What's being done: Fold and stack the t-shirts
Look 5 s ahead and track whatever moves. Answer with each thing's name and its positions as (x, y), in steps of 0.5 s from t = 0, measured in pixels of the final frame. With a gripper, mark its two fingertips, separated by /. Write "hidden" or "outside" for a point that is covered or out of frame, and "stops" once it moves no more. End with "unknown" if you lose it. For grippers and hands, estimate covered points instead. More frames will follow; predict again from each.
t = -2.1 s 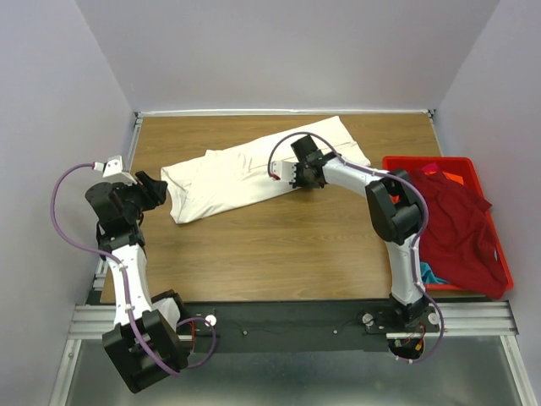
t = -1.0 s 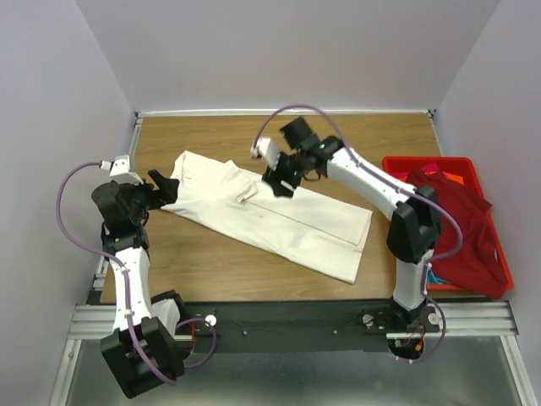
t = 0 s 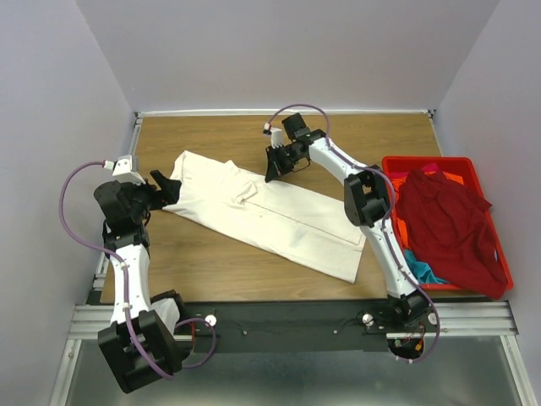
white t-shirt: (269, 216) (291, 195) (303, 184) (303, 184) (300, 189) (282, 219) stops
robot's left gripper: (157, 184)/(179, 180) (164, 187)/(184, 183) (173, 188)/(190, 185) (174, 186)/(191, 184) stops
robot's right gripper: (266, 181)/(266, 181) (312, 157)/(316, 157) (316, 173)/(326, 165) (309, 232)/(315, 217) (310, 229)/(310, 229) (258, 266)/(259, 250) (309, 149)/(320, 146) (296, 156)/(305, 159) (292, 153)/(297, 156) (291, 152)/(295, 154) (293, 153)/(293, 153)

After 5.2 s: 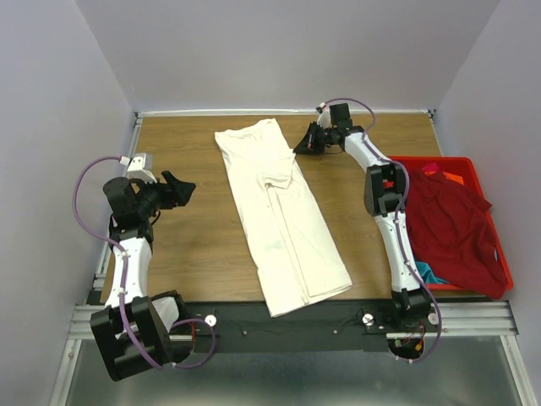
robot's left gripper: (176, 184)/(194, 183) (177, 184)/(195, 183) (177, 183)/(195, 183) (177, 183)/(196, 183) (192, 188)/(208, 188) (214, 181)/(231, 188) (205, 179)/(225, 187) stops
robot's right gripper: (293, 152)/(293, 152) (293, 150)/(293, 150) (287, 144)/(287, 144) (266, 156)/(266, 156) (257, 174)/(268, 161) (305, 158)/(316, 149) (295, 151)/(304, 153) (288, 147)/(294, 150) (287, 151)/(287, 152) (289, 146)/(290, 146) (290, 145)/(290, 145)

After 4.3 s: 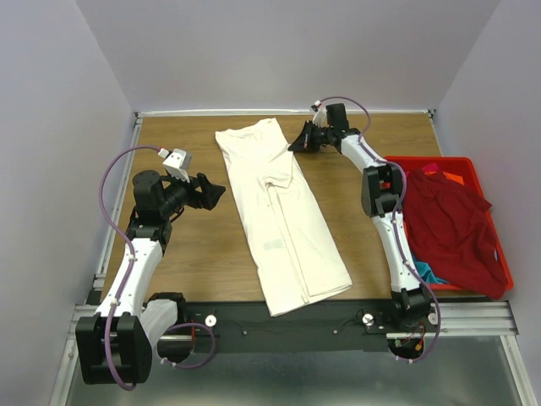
robot's left gripper: (204, 180)/(225, 187) (204, 179)/(224, 186) (204, 179)/(224, 186) (204, 179)/(225, 187) (203, 178)/(224, 186) (202, 176)/(223, 185) (203, 175)/(224, 184) (245, 190)/(261, 206) (282, 269)/(294, 286) (285, 307)/(299, 329) (283, 303)/(292, 316)
robot's right gripper: (288, 150)/(288, 150) (290, 145)/(290, 145) (289, 144)/(291, 145) (290, 144)/(290, 144) (283, 139)/(283, 139) (242, 174)/(247, 172) (269, 176)/(276, 165) (325, 216)/(330, 197) (346, 270)/(339, 246) (349, 286)/(339, 264) (347, 285)/(339, 264)

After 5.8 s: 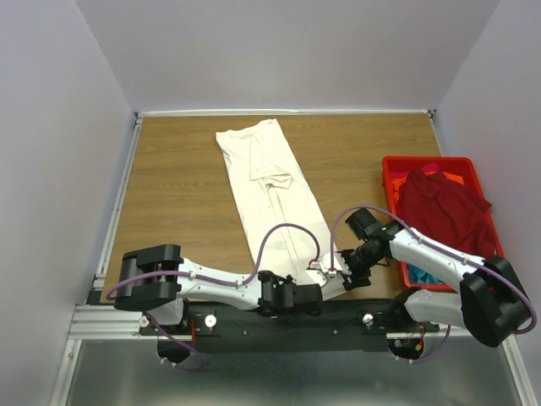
white t-shirt: (282, 219) (282, 220) (282, 222) (282, 223) (282, 224) (282, 224) (283, 224) (278, 212) (278, 199) (275, 188) (276, 185)
robot's left gripper: (286, 307)/(286, 307) (282, 310)/(282, 310) (288, 311)/(288, 311) (288, 316)/(288, 316) (292, 309)/(292, 309) (292, 308)/(292, 308) (294, 306)/(294, 306) (292, 281)/(292, 281) (275, 231)/(275, 231) (255, 198)/(255, 198) (251, 187)/(251, 187)
robot's right gripper: (346, 289)/(337, 272) (340, 285)/(333, 268) (347, 290)/(337, 272) (349, 296)/(336, 279) (347, 294)/(334, 278) (347, 298)/(335, 286) (340, 292)/(339, 292) (334, 275)/(334, 275) (317, 215)/(317, 215) (297, 177)/(297, 177) (291, 170)/(291, 170)

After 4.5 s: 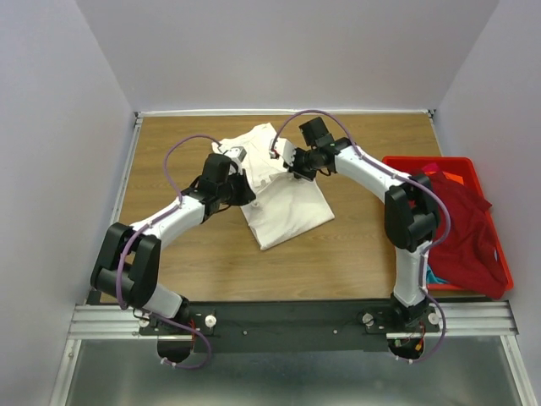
white t-shirt: (275, 187) (276, 185) (276, 183) (273, 182) (270, 181) (270, 181) (270, 181) (270, 180) (277, 188) (291, 203) (295, 190)
robot's left gripper: (254, 196)/(254, 196) (251, 187)/(251, 187) (228, 168)/(240, 167) (213, 144)/(237, 151) (259, 193)/(272, 220) (270, 216)/(277, 242) (269, 223)/(275, 247) (269, 227)/(271, 231) (274, 239)/(274, 239) (289, 257)/(289, 257) (278, 223)/(278, 223)
robot's right gripper: (296, 176)/(296, 176) (291, 170)/(291, 170) (289, 154)/(296, 145) (308, 174)/(315, 150) (325, 219)/(317, 195) (323, 218)/(315, 197) (321, 216)/(316, 201) (319, 211)/(318, 205) (324, 221)/(324, 221) (344, 246)/(344, 246) (332, 199)/(332, 199)

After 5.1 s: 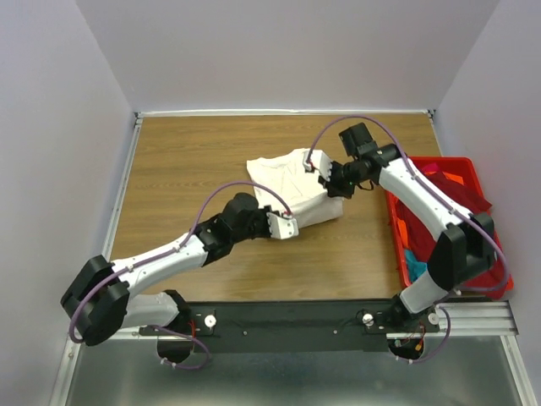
white t-shirt: (295, 188) (289, 165) (287, 159) (296, 192) (302, 209) (301, 203) (293, 200) (289, 199) (287, 198) (289, 197) (293, 195)
robot's left gripper: (274, 215)/(274, 215) (267, 171)/(267, 171) (269, 174)/(269, 174) (294, 235)/(294, 235) (292, 230)/(292, 230) (269, 191)/(269, 191) (258, 184)/(258, 184) (226, 157)/(248, 167) (229, 200)/(250, 201) (247, 206)/(265, 199) (255, 193)/(255, 193)
robot's right gripper: (329, 194)/(329, 194) (319, 159)/(319, 159) (323, 169)/(323, 169) (347, 227)/(347, 227) (347, 207)/(347, 207) (320, 168)/(320, 168) (305, 159)/(305, 159) (301, 151)/(319, 138) (337, 182)/(353, 167) (335, 201)/(347, 184) (338, 198)/(351, 180)

